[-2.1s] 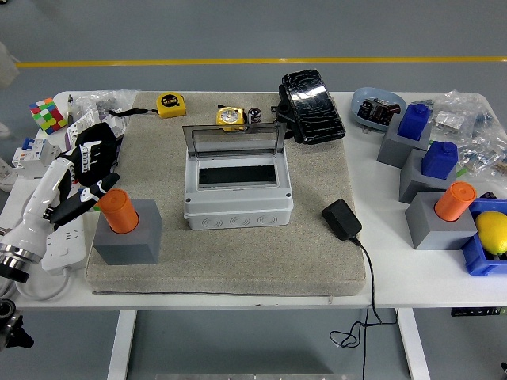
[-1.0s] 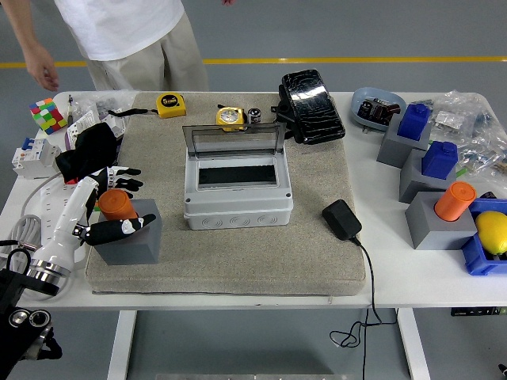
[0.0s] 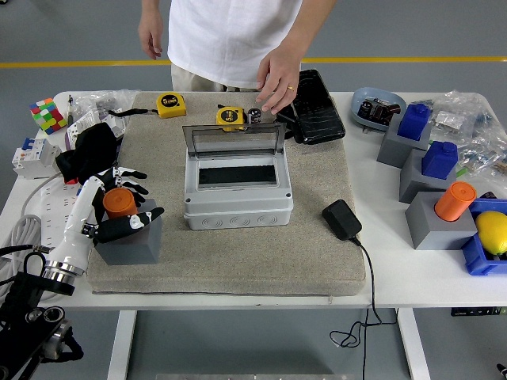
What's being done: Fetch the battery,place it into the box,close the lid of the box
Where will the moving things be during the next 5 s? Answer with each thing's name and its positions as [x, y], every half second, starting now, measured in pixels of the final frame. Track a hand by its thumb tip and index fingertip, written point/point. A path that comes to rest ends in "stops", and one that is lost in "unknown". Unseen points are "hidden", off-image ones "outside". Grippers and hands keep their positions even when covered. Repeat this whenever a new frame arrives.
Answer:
orange cylindrical battery: [121, 209] [118, 209] [125, 200] [171, 165] [219, 160] [244, 165] [245, 165] [236, 173] stops
left robot hand: [162, 210]/[146, 177] [158, 199]/[139, 183] [163, 182]/[143, 184] [216, 168]/[196, 166] [250, 178]/[244, 162] [275, 183]/[275, 163] [275, 186]/[277, 162] [274, 190]/[279, 155] [275, 192]/[280, 154] [286, 165]/[285, 121] [267, 141]/[257, 99]
human hand on the left: [158, 52]/[154, 59] [152, 63]/[148, 70] [146, 73]/[143, 80] [148, 73]/[145, 81] [148, 75]/[144, 83] [145, 73]/[143, 80] [146, 75]/[143, 82] [147, 75]/[144, 83] stops
human hand on the right: [258, 87]/[257, 101] [244, 107]/[246, 128] [236, 120]/[238, 142] stops

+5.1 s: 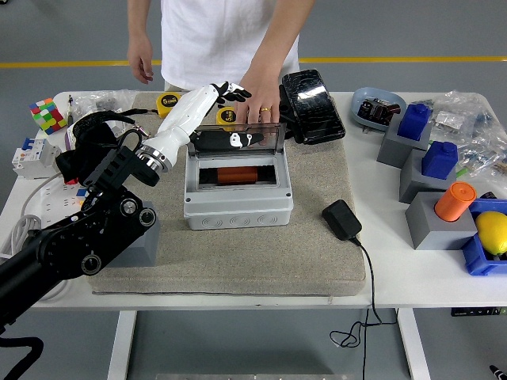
grey box with transparent hinged lid: [238, 178] [235, 180] [238, 186] [241, 188] [241, 190] [241, 190] [240, 189] [238, 189] stops
left robot hand: [262, 137]/[250, 95] [256, 151]/[242, 119] [249, 171]/[237, 138] [245, 182]/[234, 148] [245, 187]/[233, 153] [238, 170]/[228, 138] [208, 134]/[200, 107] [152, 93]/[145, 77] [119, 83]/[112, 74] [112, 83]/[104, 74] [112, 80]/[103, 71]
right robot hand: [495, 378]/[490, 367] [496, 378]/[491, 367] [497, 378]/[492, 367] [497, 378]/[492, 367] [497, 378]/[493, 366] [497, 378]/[492, 366] [497, 378]/[492, 367] [497, 378]/[492, 366] [497, 378]/[493, 364] [500, 378]/[496, 363] [504, 376]/[500, 360]
human hand on the left: [151, 75]/[147, 84] [148, 76]/[146, 85] [146, 76]/[144, 84] [146, 70]/[143, 78] [148, 66]/[145, 73] [150, 65]/[147, 74] [151, 52]/[147, 60] [162, 25]/[158, 33] [178, 17]/[173, 25] outside outside
human hand on the right: [236, 120]/[239, 142] [231, 120]/[235, 140] [231, 125]/[234, 142] [233, 129]/[235, 146] [233, 129]/[235, 146] [232, 123]/[235, 146] [246, 129]/[257, 154] [268, 145]/[290, 173] [270, 145]/[291, 178] [269, 141]/[292, 171] outside

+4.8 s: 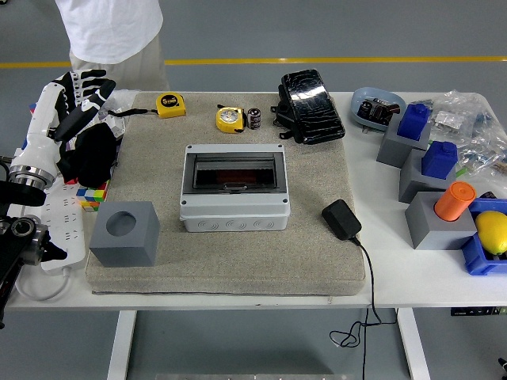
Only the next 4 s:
left robot hand: [114, 82]/[105, 73] [109, 78]/[101, 68] [99, 72]/[90, 62] [95, 70]/[87, 61] [94, 74]/[84, 65] [98, 97]/[88, 87] [101, 108]/[93, 98] stops
right robot hand: [503, 376]/[499, 360] [505, 377]/[502, 359] [504, 374]/[501, 356] [502, 372]/[499, 354] [499, 377]/[494, 360] [492, 378]/[487, 367] [488, 378]/[482, 371] stops

